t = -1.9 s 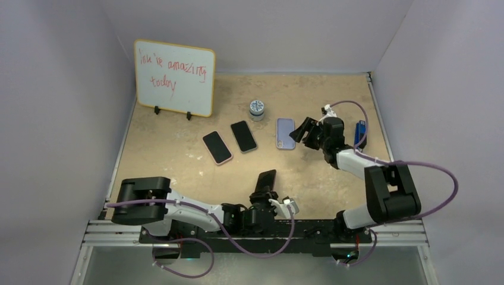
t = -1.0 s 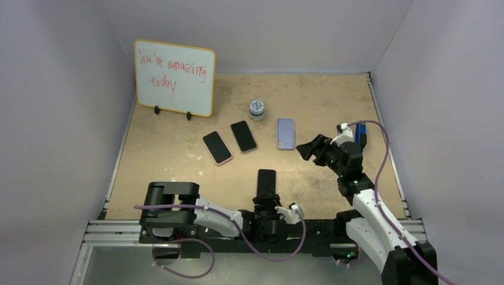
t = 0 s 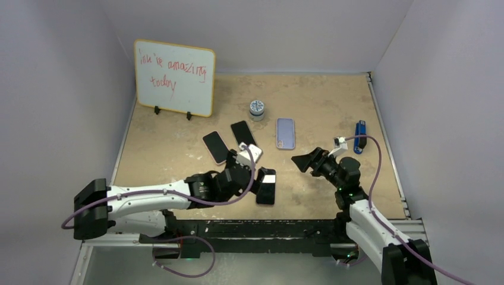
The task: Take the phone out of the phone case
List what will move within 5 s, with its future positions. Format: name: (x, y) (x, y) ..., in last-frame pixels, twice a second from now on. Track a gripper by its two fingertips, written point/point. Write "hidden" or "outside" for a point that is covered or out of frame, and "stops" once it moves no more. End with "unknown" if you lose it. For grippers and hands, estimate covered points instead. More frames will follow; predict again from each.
black phone: (217, 148) (217, 148) (217, 148) (217, 148) (217, 148) (217, 150) (218, 154) (224, 156) (229, 161) (231, 163) (239, 169)
pink phone case: (217, 148) (217, 148) (217, 148) (217, 148) (217, 148) (217, 150) (218, 154) (224, 156) (229, 161) (231, 163) (239, 169)
robot's left gripper: (243, 163)/(262, 175) (205, 146)/(229, 145) (207, 144)/(229, 140) (205, 151)/(226, 144) (206, 153)/(226, 144) (207, 153)/(224, 145) (209, 159)/(224, 151) (217, 158)/(230, 151) (223, 166)/(235, 159) (225, 166)/(237, 161) (221, 155)/(236, 156)
robot's right gripper: (293, 157)/(305, 159) (288, 158)/(299, 158) (287, 159)/(300, 161) (287, 159)/(301, 160) (288, 160)/(302, 161) (285, 159)/(299, 158) (271, 166)/(284, 161) (248, 173)/(261, 167) (232, 173)/(245, 169) (233, 172)/(234, 172) (242, 177)/(243, 176)

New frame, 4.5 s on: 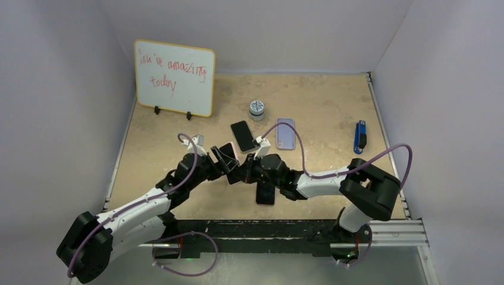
black phone: (232, 163) (240, 169) (244, 160) (243, 165) (239, 164) (232, 157) (228, 153) (227, 151) (230, 155) (233, 156) (237, 159)
pink phone case: (232, 163) (240, 169) (244, 160) (243, 165) (239, 164) (232, 157) (228, 153) (227, 151) (230, 155) (233, 156) (237, 159)
robot's left gripper: (225, 166)/(237, 161) (221, 155)/(237, 157) (233, 155)/(244, 161) (243, 163)/(244, 165) (239, 163)/(240, 163) (229, 154)/(229, 154) (226, 151)/(226, 151) (226, 150)/(225, 150) (228, 153)/(228, 153) (233, 156)/(232, 156) (238, 158)/(238, 158)
robot's right gripper: (233, 172)/(234, 172) (242, 177)/(243, 177) (247, 169)/(248, 169) (247, 175)/(247, 174) (247, 177)/(249, 169) (237, 183)/(241, 174) (232, 178)/(234, 171) (233, 174)/(234, 170) (235, 176)/(236, 175) (239, 180)/(240, 179) (248, 191)/(250, 176)

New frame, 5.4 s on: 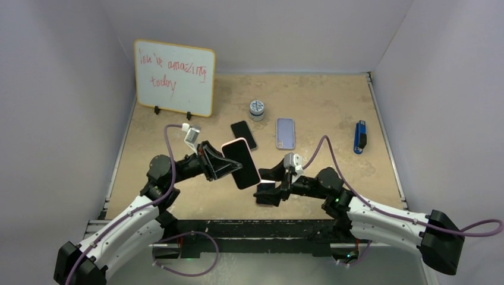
black phone: (241, 164) (242, 168) (243, 170) (245, 173) (246, 172) (244, 167) (241, 162) (242, 159) (248, 163) (252, 160) (258, 159)
pink phone case: (241, 164) (242, 168) (243, 169) (245, 172) (246, 172) (244, 167) (241, 162) (242, 159) (248, 163) (252, 160) (258, 159)
robot's left gripper: (241, 162)/(241, 163) (242, 165)/(242, 167) (244, 168)/(244, 170) (247, 170)/(247, 172) (247, 168)/(247, 170) (246, 165)/(245, 166) (242, 160)/(242, 161) (243, 158)/(243, 159) (249, 163)/(249, 164) (253, 159)/(253, 160) (258, 154)/(261, 155)
robot's right gripper: (253, 194)/(256, 177) (250, 193)/(250, 182) (249, 193)/(249, 189) (251, 198)/(250, 194) (250, 196)/(249, 192) (250, 190)/(251, 186) (248, 180)/(249, 178) (248, 178)/(248, 177) (249, 174)/(249, 171) (250, 170)/(250, 170) (257, 167)/(258, 167)

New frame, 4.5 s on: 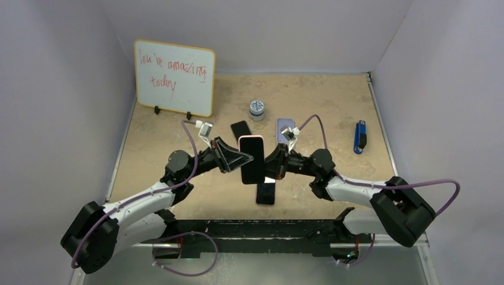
black phone: (252, 160) (258, 159) (261, 158) (263, 159) (264, 159) (266, 158) (267, 156) (264, 160) (257, 171) (244, 180) (243, 182)
pink phone case: (252, 160) (258, 159) (261, 158) (263, 159) (265, 159) (267, 158) (268, 156) (268, 158) (274, 153) (285, 148) (295, 147)
robot's left gripper: (254, 158)/(254, 159) (258, 155)/(261, 156) (246, 156)/(256, 156) (249, 156)/(263, 162) (259, 165)/(274, 175) (261, 164)/(271, 172) (263, 164)/(270, 168) (261, 169)/(262, 170) (253, 181)/(255, 182) (237, 189)/(239, 191) (238, 192)/(241, 195)
robot's right gripper: (250, 169)/(250, 168) (258, 168)/(258, 167) (261, 166)/(261, 166) (262, 167)/(263, 167) (264, 166)/(265, 167) (265, 166)/(266, 167) (266, 164)/(267, 164) (265, 167)/(266, 167) (274, 159)/(275, 159) (285, 155)/(286, 155) (295, 154)/(296, 155)

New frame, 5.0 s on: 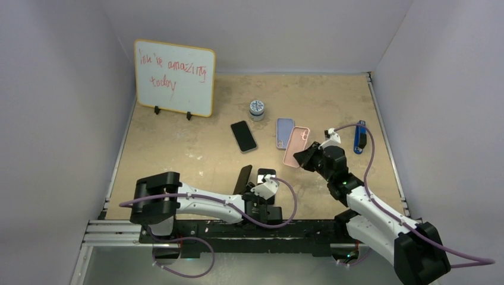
pink phone case: (296, 146) (301, 144) (312, 135) (307, 131) (308, 131) (307, 133) (303, 133) stops
robot's left gripper: (238, 193)/(242, 196) (240, 195)/(251, 204) (228, 178)/(247, 186) (215, 182)/(233, 185) (222, 186)/(239, 189) (231, 189)/(246, 191) (235, 193)/(249, 194) (236, 190)/(250, 191) (228, 178)/(244, 178) (209, 172)/(227, 170) (204, 172)/(222, 170)
robot's right gripper: (295, 154)/(296, 155) (300, 151)/(301, 152) (313, 141)/(314, 141) (305, 135)/(308, 136) (302, 132)/(312, 136) (308, 130)/(324, 135) (295, 131)/(311, 134) (293, 132)/(309, 134) (269, 135)/(288, 132) (242, 147)/(261, 139) (238, 145)/(257, 137)

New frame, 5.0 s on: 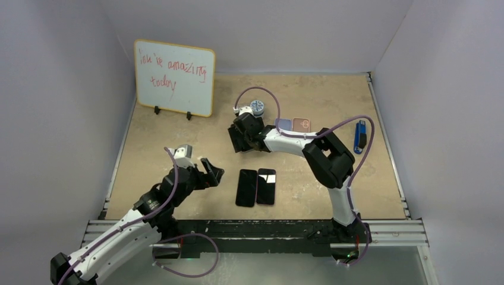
black phone with grey case: (244, 136) (244, 137) (244, 144) (241, 148) (240, 150) (239, 151) (238, 151) (233, 148) (232, 150) (232, 153) (232, 161)
robot's left gripper: (203, 172)/(222, 170) (202, 172)/(221, 170) (207, 171)/(226, 168) (214, 163)/(231, 155) (221, 157)/(234, 148) (229, 153)/(234, 149) (233, 150)/(234, 149) (225, 146)/(225, 146) (225, 149)/(225, 148) (225, 150)/(225, 150) (229, 154)/(229, 156)
robot's right gripper: (239, 145)/(258, 138) (235, 145)/(253, 138) (239, 152)/(253, 146) (235, 157)/(248, 152) (235, 158)/(247, 153) (235, 159)/(246, 153) (237, 160)/(248, 154) (244, 157)/(254, 151) (242, 159)/(249, 154) (239, 162)/(239, 162) (239, 171)/(240, 171)

